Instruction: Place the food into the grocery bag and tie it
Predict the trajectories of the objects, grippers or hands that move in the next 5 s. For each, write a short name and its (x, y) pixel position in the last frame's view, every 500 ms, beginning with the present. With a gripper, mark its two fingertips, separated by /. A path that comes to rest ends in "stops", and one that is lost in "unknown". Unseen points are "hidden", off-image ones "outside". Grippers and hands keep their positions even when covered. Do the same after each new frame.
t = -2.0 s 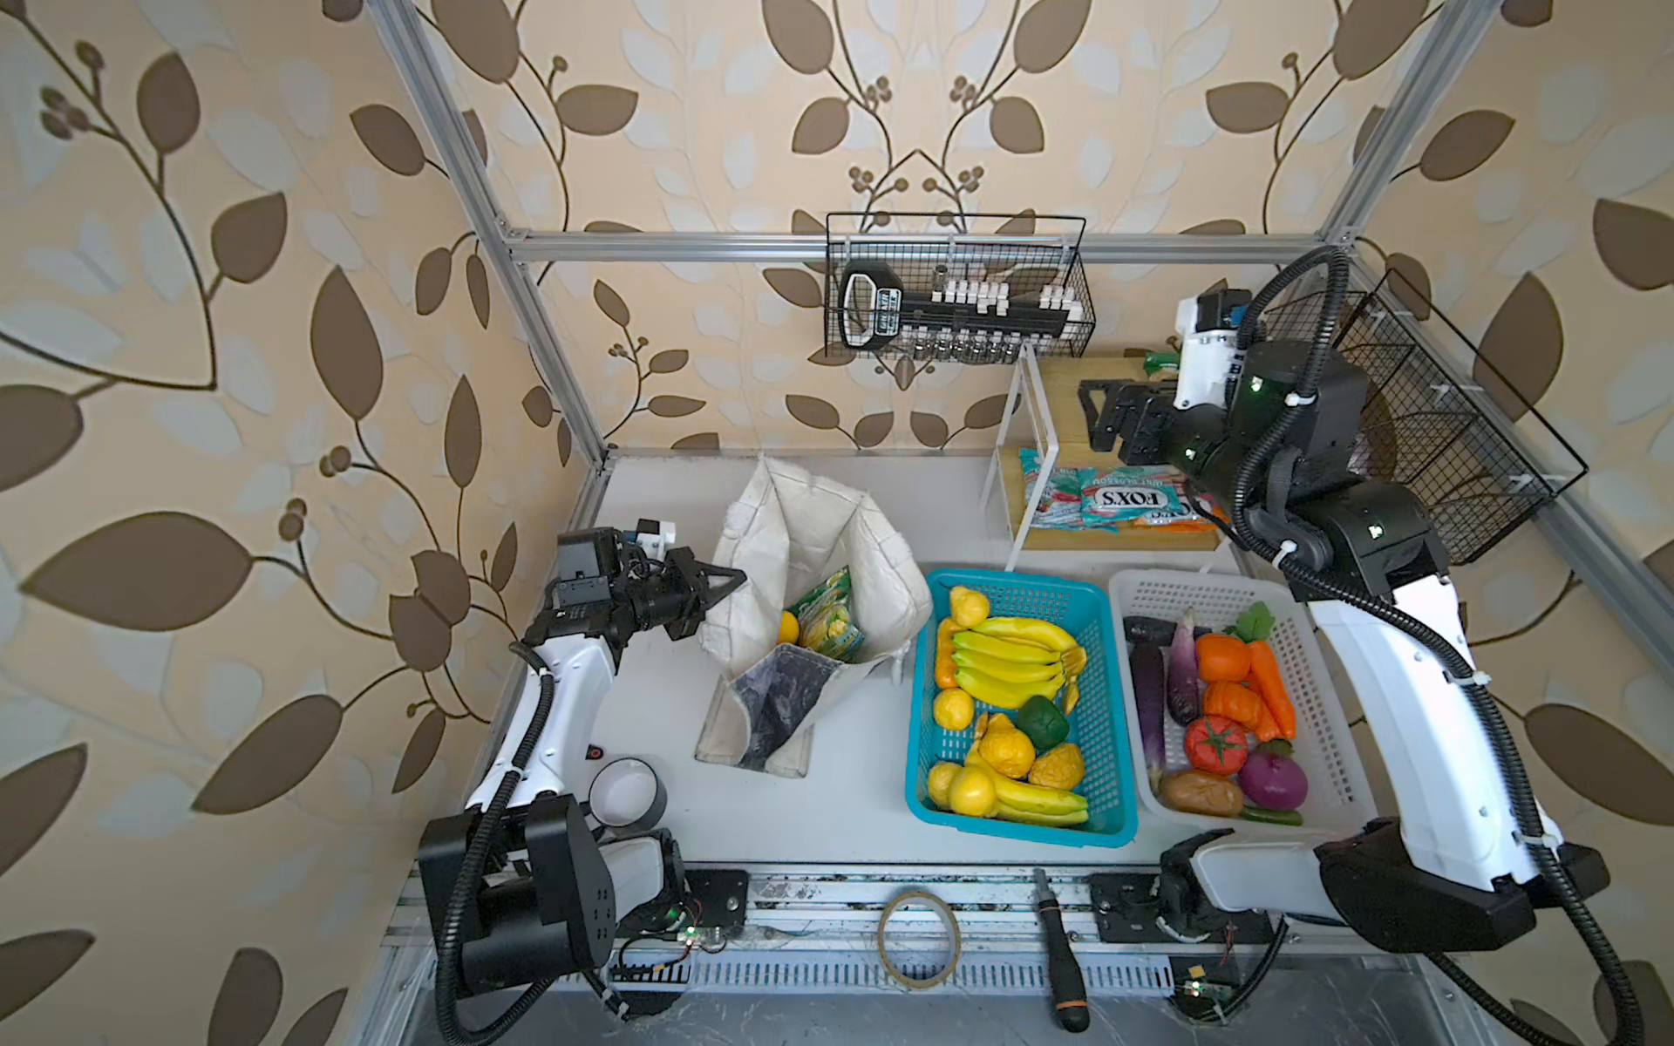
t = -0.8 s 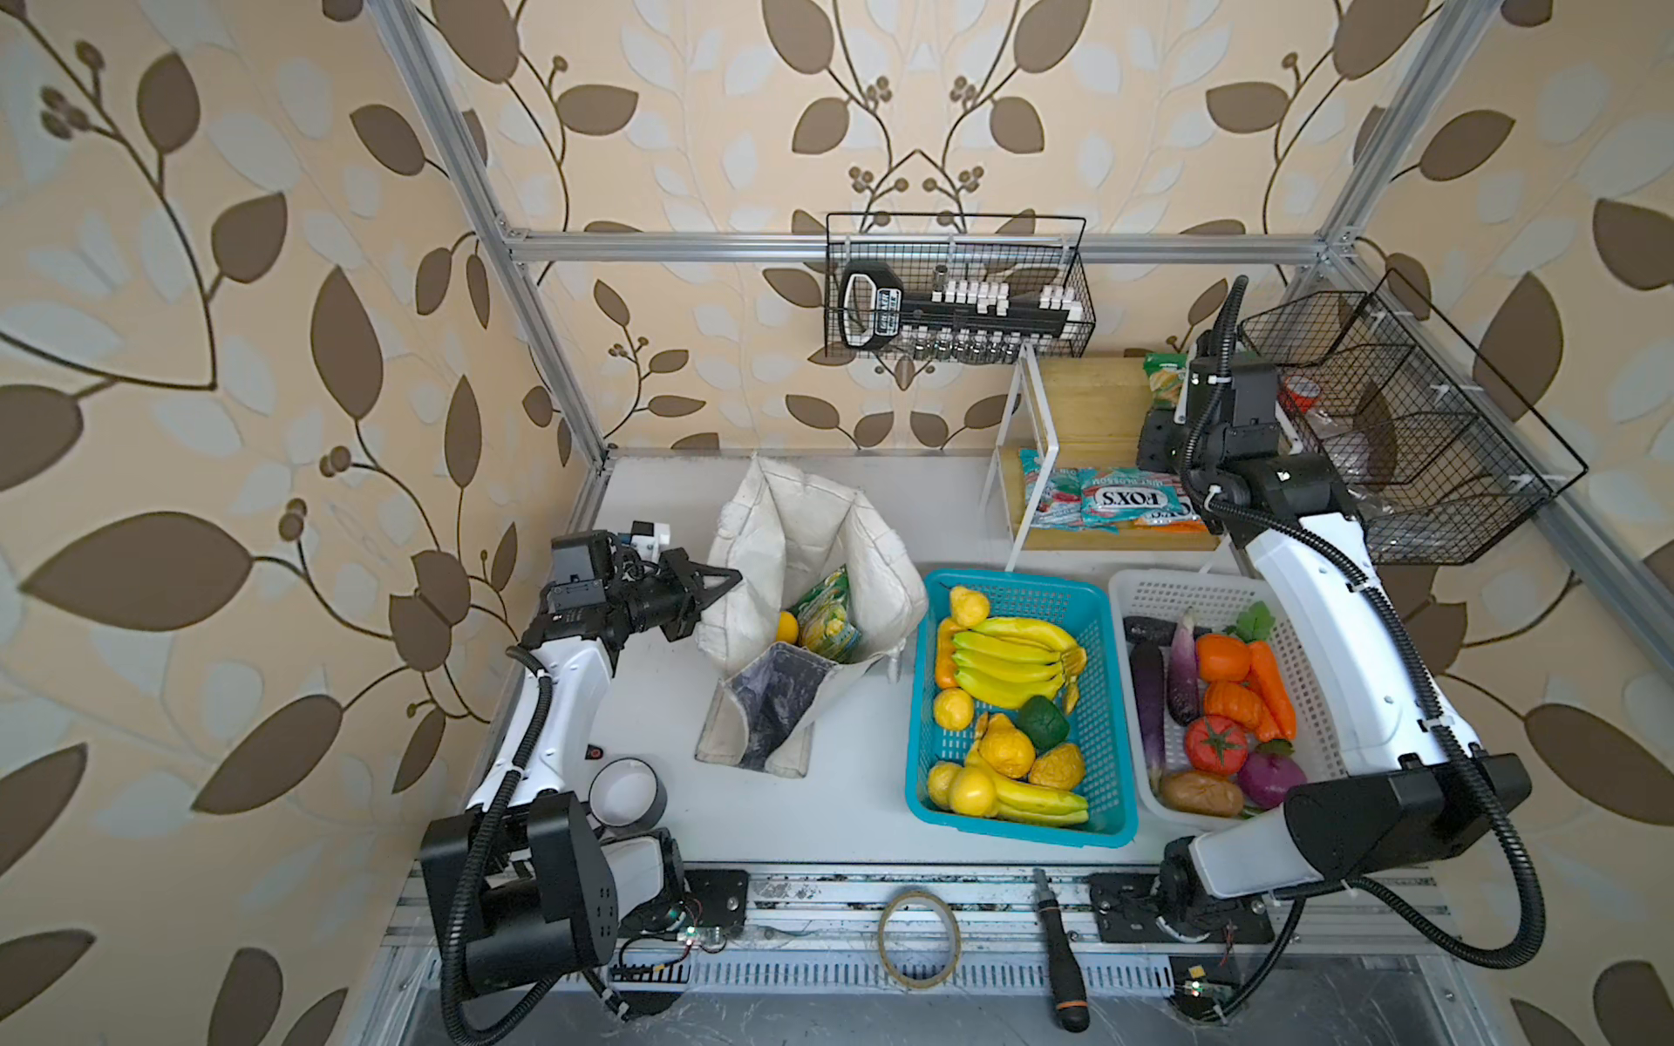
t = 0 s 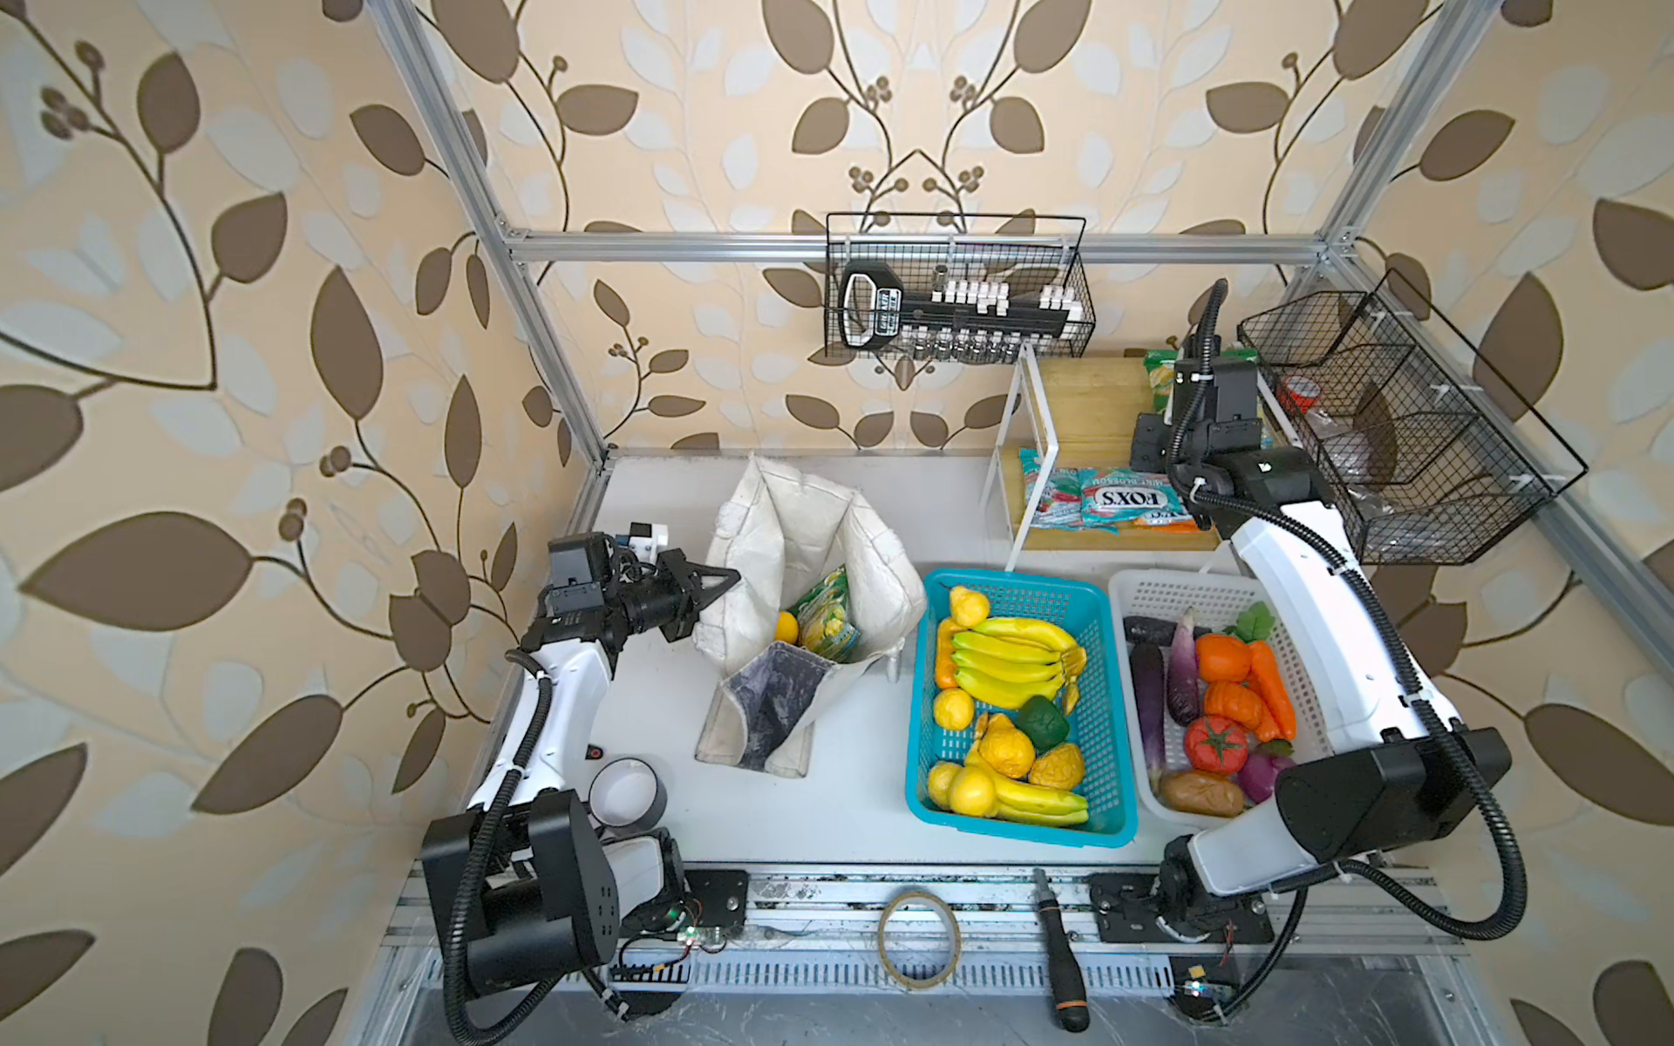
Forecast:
green and yellow snack packet: (1182, 382) (1165, 387) (1148, 392) (1148, 392) (1146, 392) (1146, 390) (1118, 392) (1095, 388) (1067, 382) (949, 424) (821, 549)
right gripper: (1156, 405)/(1151, 434) (1149, 411)/(1147, 427) (1140, 415)/(1140, 428) (1139, 413)/(1139, 426) (1136, 413)/(1136, 426) (1137, 411)/(1137, 424) (1140, 406)/(1138, 419) (1122, 397)/(1120, 411) (1098, 382)/(1096, 397) (978, 411)/(976, 426) (847, 528)/(845, 541)

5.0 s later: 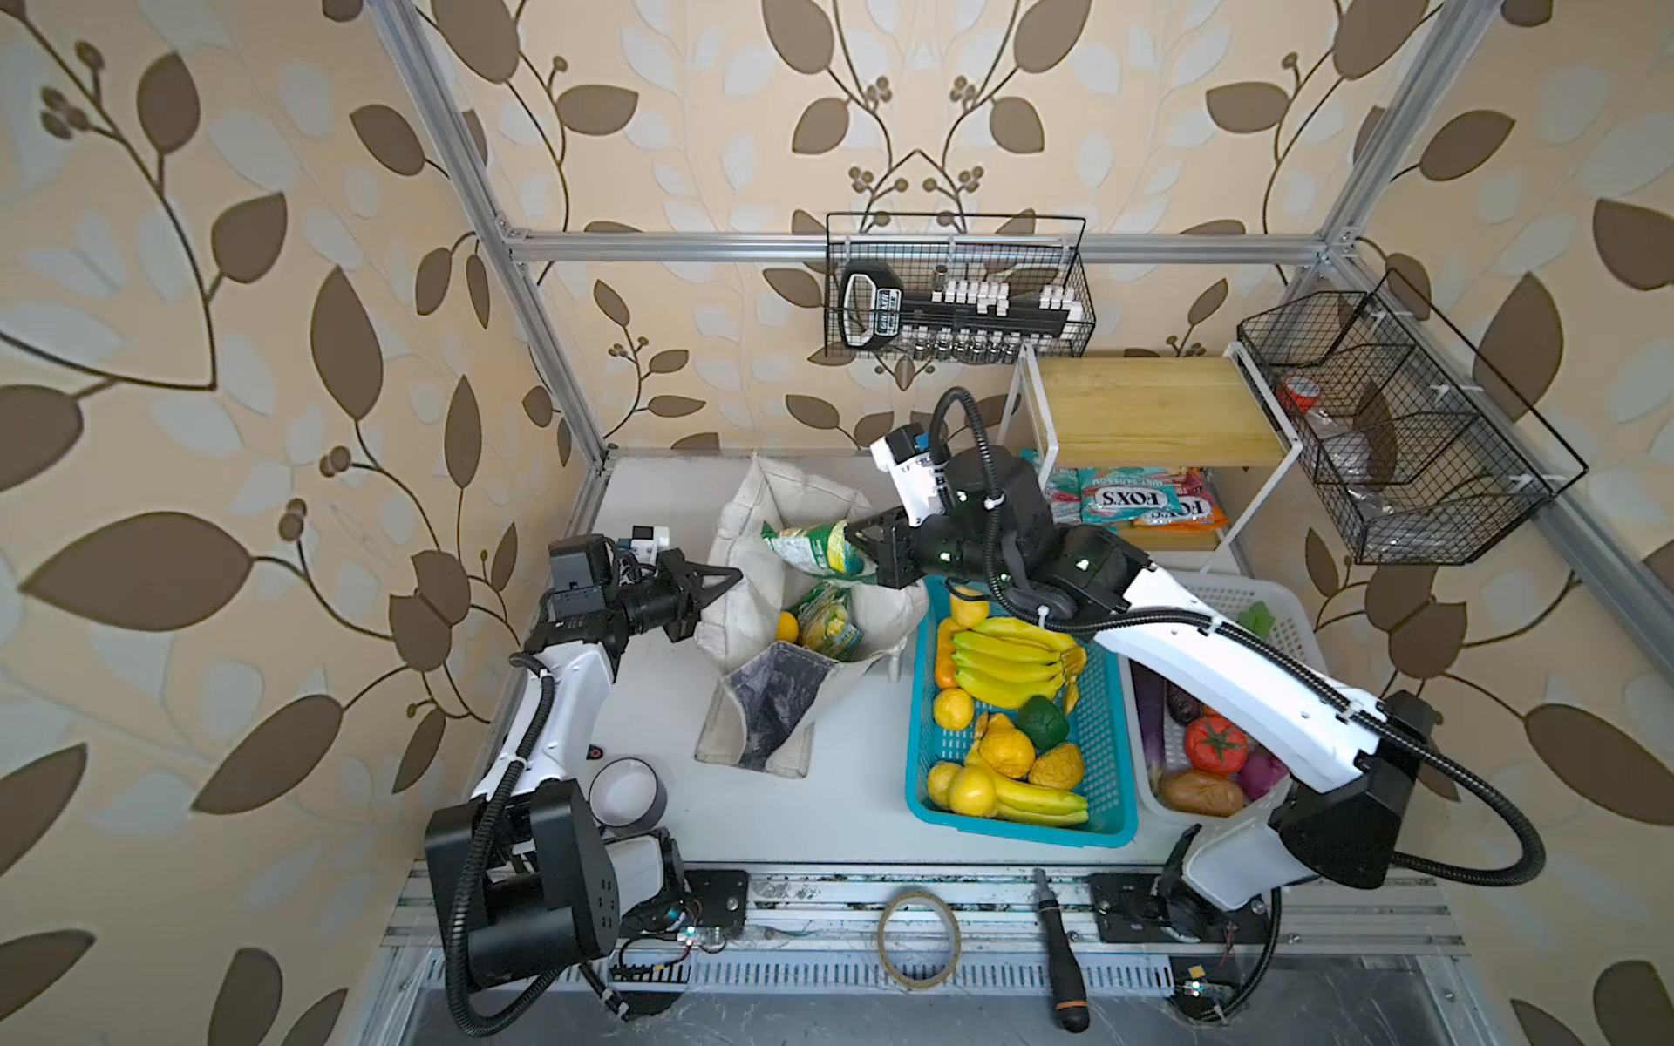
green and yellow snack packet: (821, 549) (789, 595) (784, 610) (794, 615) stops
right gripper: (847, 528)/(845, 541) (804, 587)/(801, 600) (776, 609)/(776, 622) (829, 594)/(841, 632) (978, 588)/(997, 638) (1104, 621)/(1116, 667) (1146, 626)/(1168, 669) (1150, 632)/(1178, 665) (1154, 640)/(1182, 665) (1158, 649)/(1185, 666) (1163, 655)/(1188, 665)

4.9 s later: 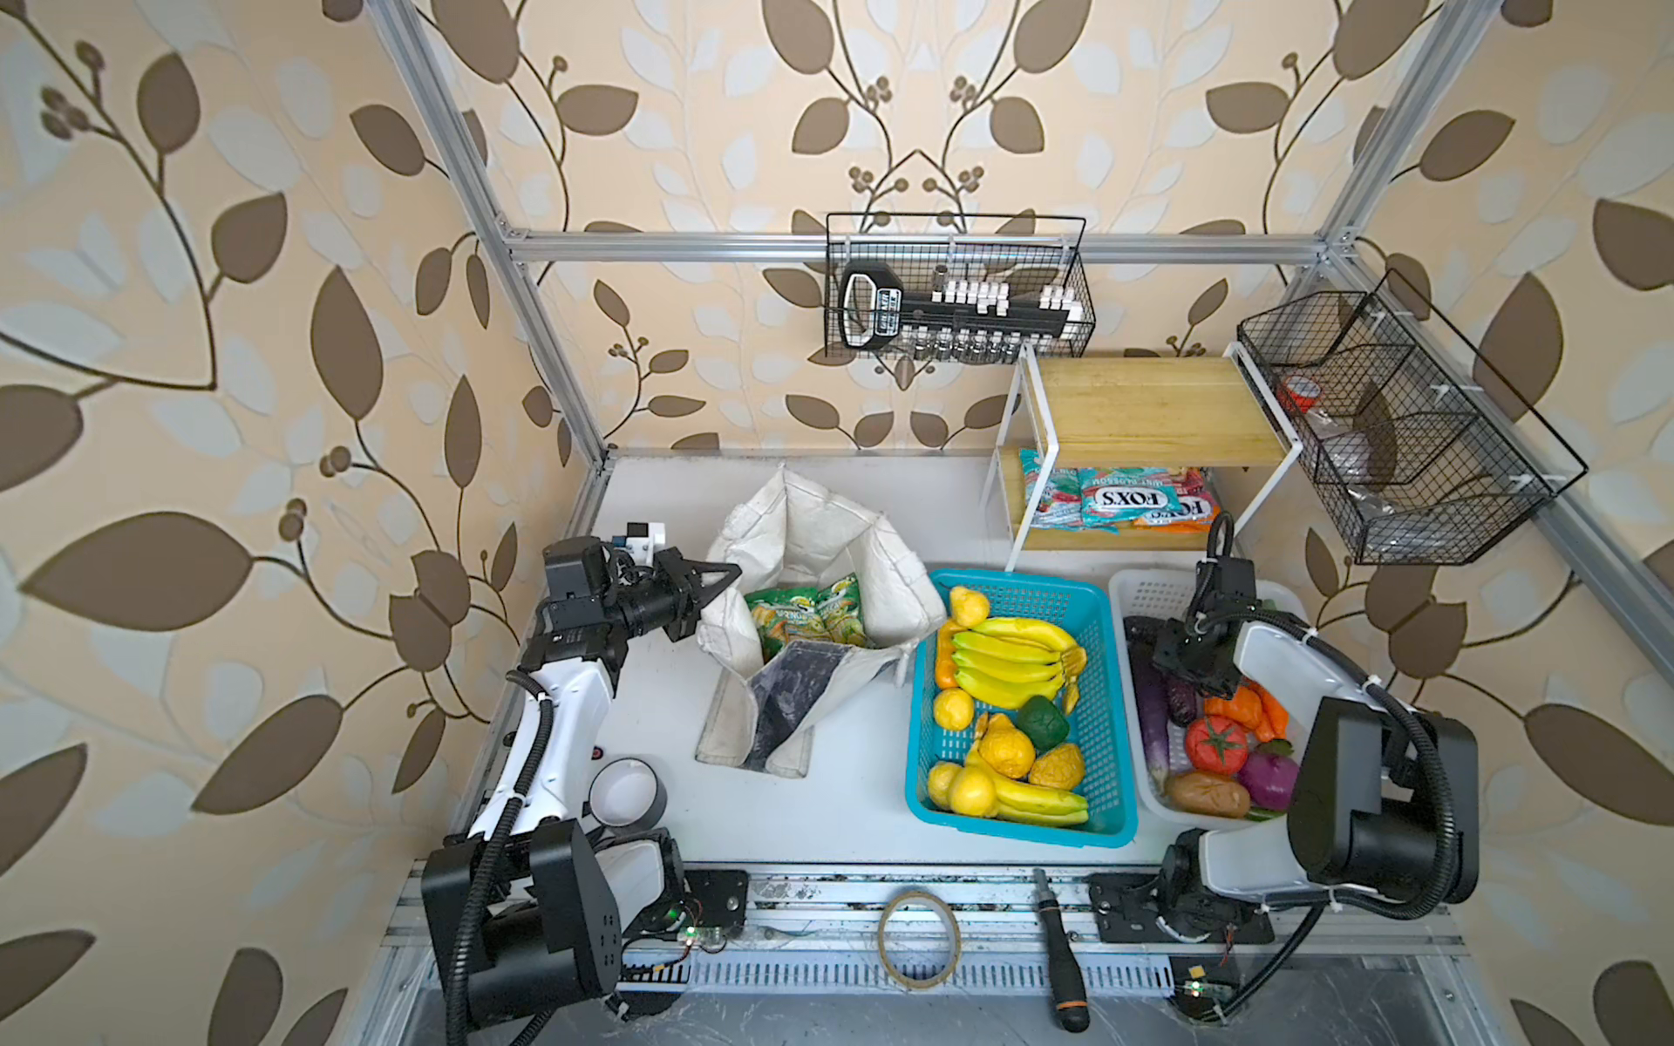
small pale-tipped eggplant: (1182, 672) (1182, 666) (1199, 637) (1214, 603) (1136, 559) (935, 558) (801, 576) (806, 594) hidden (832, 617) (832, 617)
right gripper: (1161, 656)/(1188, 667) (1168, 650)/(1192, 658) (1184, 626)/(1209, 633) (1198, 599)/(1224, 609) (1116, 561)/(1141, 579) (915, 559)/(936, 575) (785, 573)/(803, 588) (792, 595)/(808, 609) (791, 599)/(807, 627) (847, 554)/(865, 600) (1032, 555)/(1049, 606)

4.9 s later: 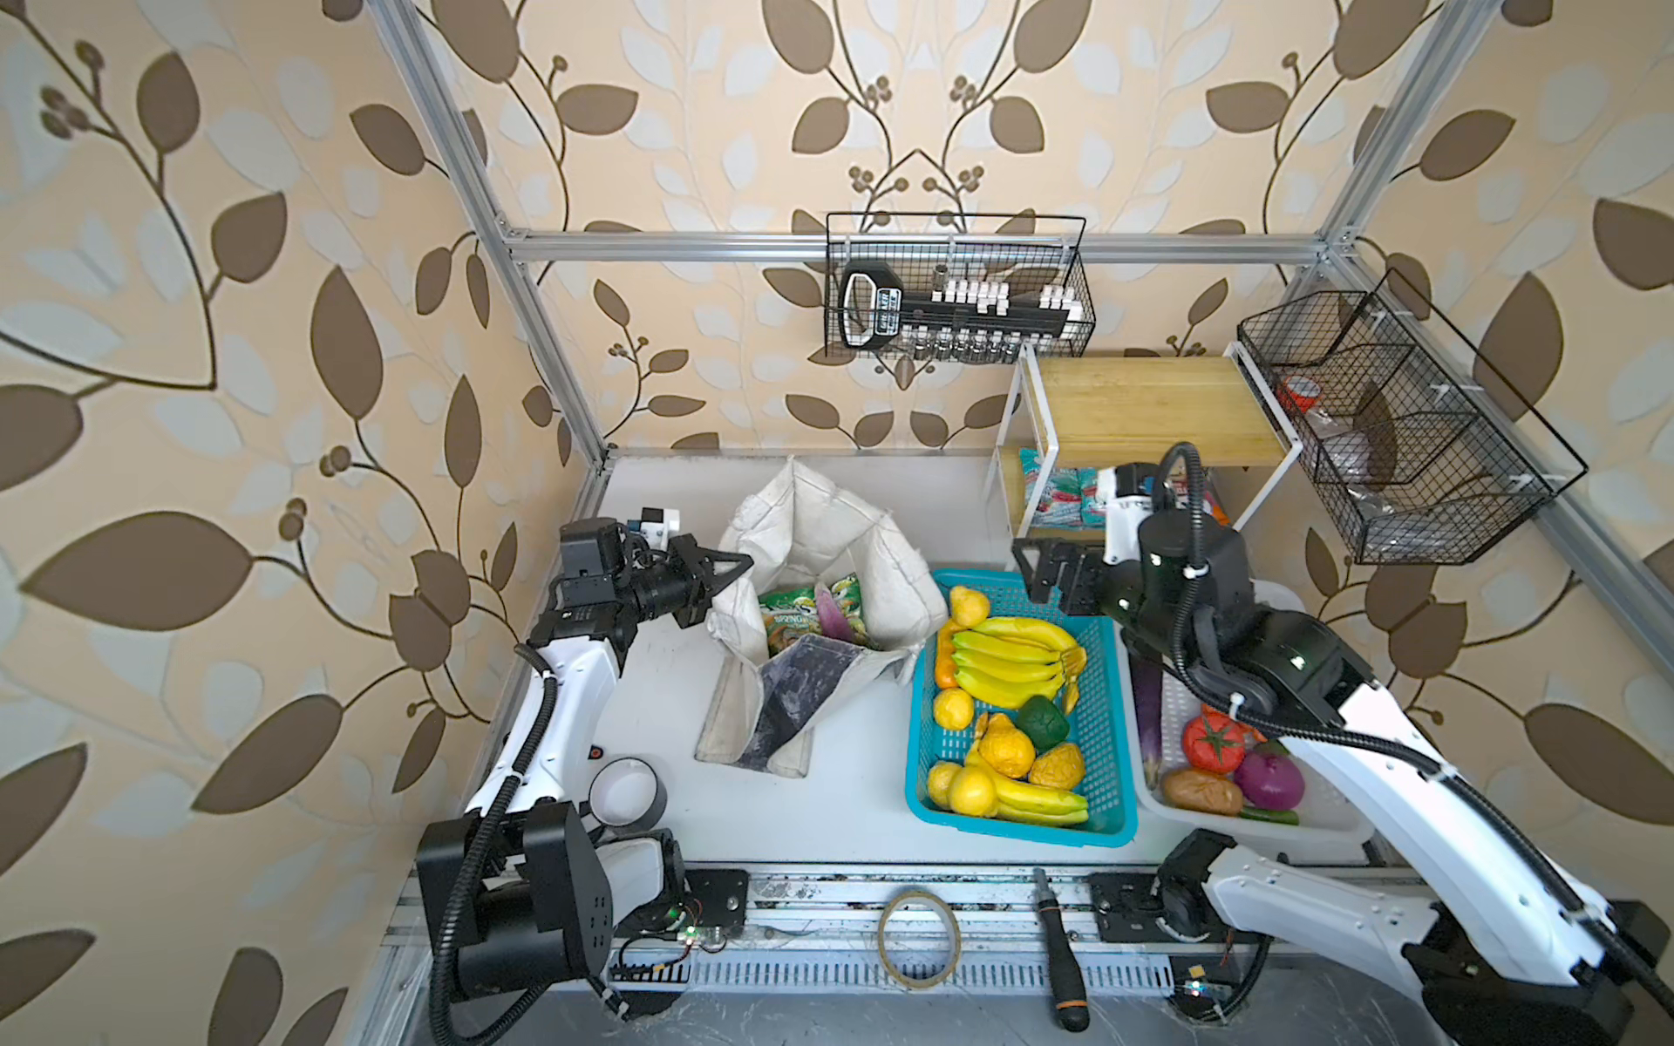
white canvas tote bag: (808, 609) (808, 609) (808, 609) (808, 609) (808, 609) (808, 609) (808, 609) (808, 609) (807, 608) (797, 606) (774, 604)
green and yellow snack packet: (803, 617) (803, 617) (803, 617) (803, 617) (803, 617) (803, 617) (803, 617) (803, 617) (800, 617) (789, 616) (766, 613)
long dark purple eggplant: (1148, 709) (1148, 709) (1148, 709) (1148, 708) (1148, 703) (1190, 653) (1079, 588) (890, 550) (816, 569) (785, 593) (772, 604)
left gripper: (753, 554)/(753, 562) (753, 554)/(753, 562) (755, 556)/(755, 562) (756, 557)/(756, 562) (756, 557)/(756, 562) (756, 557)/(756, 562) (756, 557)/(756, 562) (756, 561)/(756, 566) (753, 553)/(753, 560) (738, 548)/(738, 556) (705, 553)/(705, 559)
right gripper: (1012, 544)/(1031, 596) (1109, 602)/(1123, 647) (1128, 635)/(1146, 671) (1133, 659)/(1157, 684) (1134, 661)/(1160, 676) (1175, 615)/(1201, 633) (1051, 554)/(1077, 587) (861, 516)/(885, 549) (796, 546)/(815, 576) (766, 575)/(783, 607) (740, 580)/(758, 620)

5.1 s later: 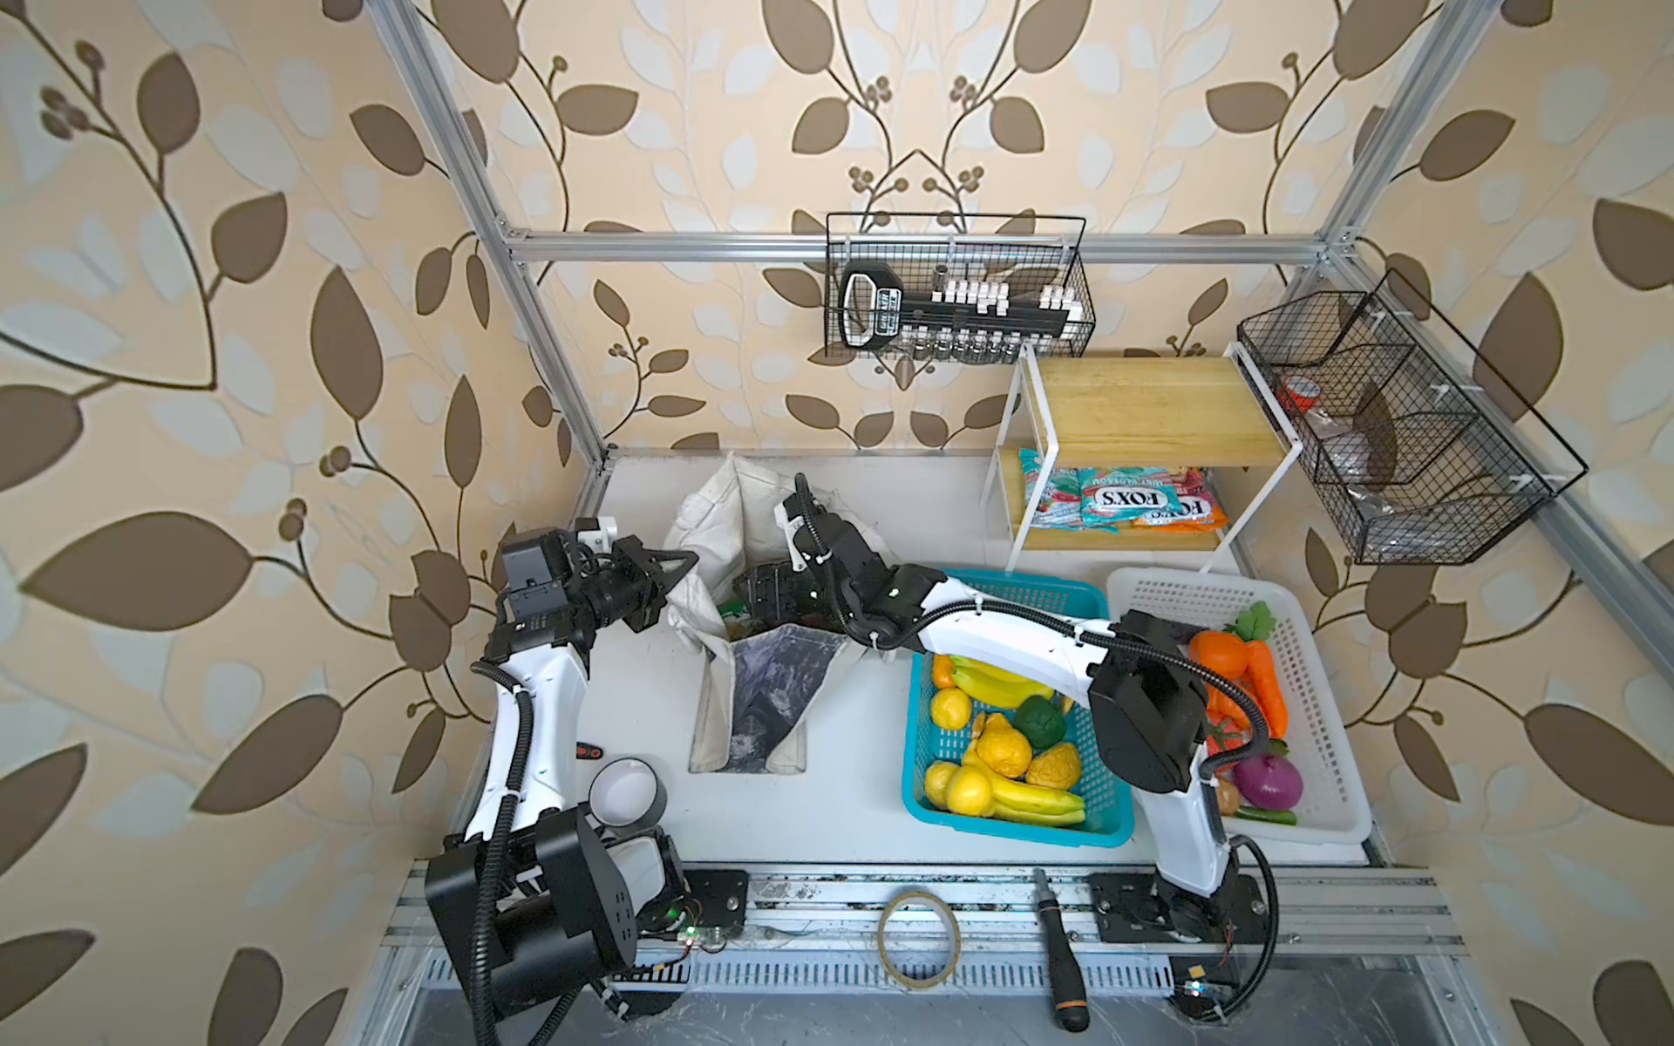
white canvas tote bag: (769, 604) (761, 604) (745, 601) (735, 606) (731, 608) (730, 609) (729, 608) (726, 605) (725, 599) (769, 599) (782, 586)
green and yellow snack packet: (761, 612) (748, 615) (727, 612) (716, 610) (712, 609) (710, 609) (708, 609) (707, 609) (709, 609) (751, 604) hidden
small pale-tipped eggplant: hidden (798, 604) (772, 599) (761, 597) (758, 596) (757, 596) (755, 596) (754, 596) (756, 599) (787, 599) (792, 578)
long dark purple eggplant: (769, 607) (769, 604) (745, 601) (735, 599) (731, 599) (730, 599) (729, 599) (726, 599) (725, 599) (764, 601) (774, 588)
left gripper: (698, 554)/(698, 560) (683, 562)/(683, 567) (657, 557)/(657, 562) (639, 579)/(639, 584) (634, 584)/(634, 589) (632, 585)/(632, 590) (630, 585)/(630, 590) (630, 582)/(630, 587) (638, 570)/(638, 575) (716, 536)/(716, 541) (732, 528)/(732, 533)
right gripper: (735, 581)/(753, 622) (745, 520)/(779, 565) (899, 505)/(923, 544) (872, 544)/(878, 577) (858, 569)/(860, 598) (848, 591)/(849, 616) (847, 599)/(848, 620) (861, 588)/(863, 599) (887, 489)/(889, 497) (879, 468)/(882, 476) (892, 424)/(895, 432)

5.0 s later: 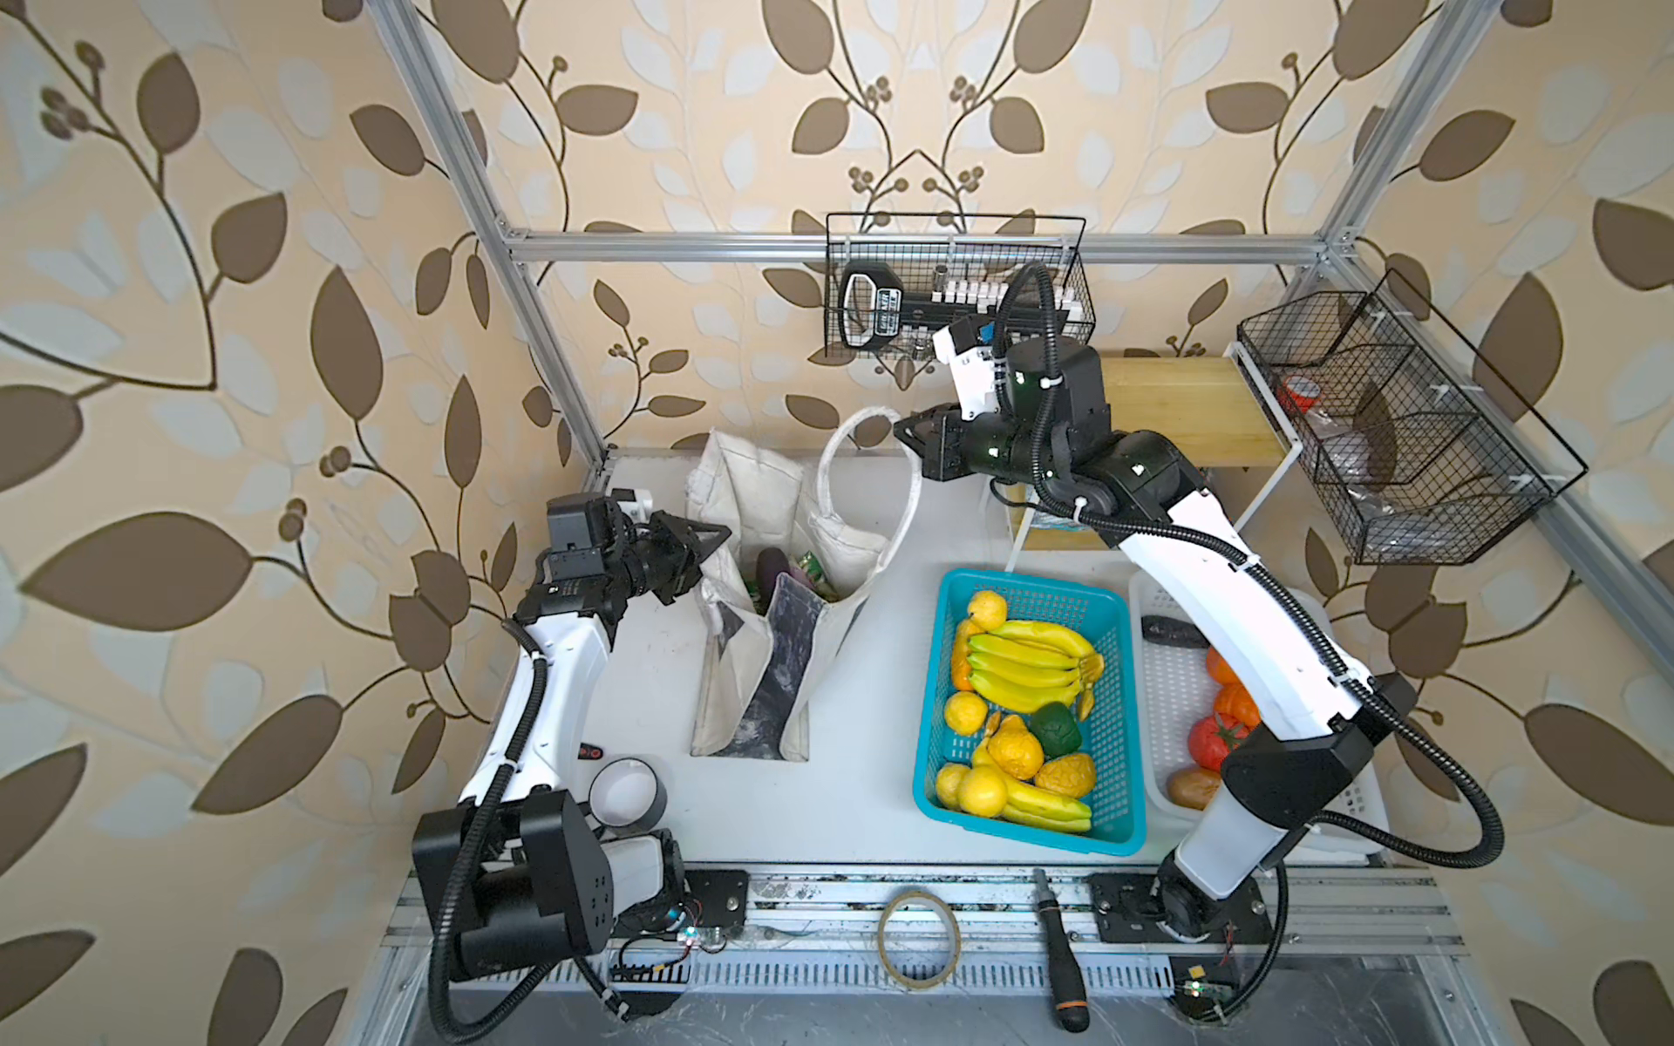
long dark purple eggplant: (774, 588) (776, 591) (778, 593) (781, 592) (784, 591) (785, 591) (788, 591) stops
left gripper: (732, 528)/(732, 533) (706, 570)/(708, 608) (684, 606)/(687, 669) (677, 616)/(682, 678) (670, 626)/(677, 687) (689, 647)/(694, 678) (639, 590)/(645, 597) (641, 513)/(645, 519) (698, 482)/(698, 490) (722, 486)/(703, 528) (722, 499)/(694, 561)
right gripper: (892, 424)/(895, 431) (906, 438)/(909, 446) (920, 450)/(923, 457) (930, 449)/(933, 456) (940, 448)/(943, 455) (944, 450)/(947, 458) (944, 452)/(947, 460) (874, 471)/(876, 479) (771, 499)/(773, 507) (720, 527)/(723, 535) (719, 521)/(722, 529)

